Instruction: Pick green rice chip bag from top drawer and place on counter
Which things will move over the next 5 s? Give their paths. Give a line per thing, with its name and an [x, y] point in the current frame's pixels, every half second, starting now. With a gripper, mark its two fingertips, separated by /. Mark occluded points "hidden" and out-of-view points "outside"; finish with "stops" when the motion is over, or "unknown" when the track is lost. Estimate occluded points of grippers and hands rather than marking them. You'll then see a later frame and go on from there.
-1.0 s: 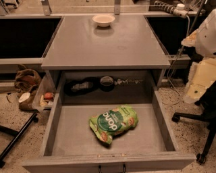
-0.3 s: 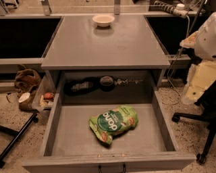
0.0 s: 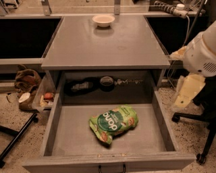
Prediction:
robot gripper: [176, 109]/[170, 56] [155, 121]/[153, 75] [148, 124]/[147, 82] [132, 134]/[130, 93] [118, 139]/[116, 99] [112, 138]/[108, 100] [112, 135]/[109, 98] [118, 131]/[115, 96] [127, 127]/[124, 92] [127, 129]/[122, 98] [127, 127]/[123, 102]

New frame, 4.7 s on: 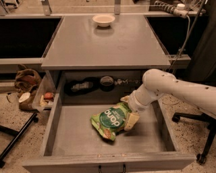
green rice chip bag: [114, 120] [117, 120] [120, 121] [121, 105] [117, 85] [109, 66] [104, 50] [113, 48] [116, 48] stops
robot gripper: [127, 129]/[121, 100] [128, 125]/[124, 104] [129, 121]/[126, 107] [131, 106]/[128, 94] [127, 85]/[124, 73] [118, 65]/[115, 53] [112, 49]/[110, 39] [119, 48]/[118, 39] [122, 49]/[121, 40] stops

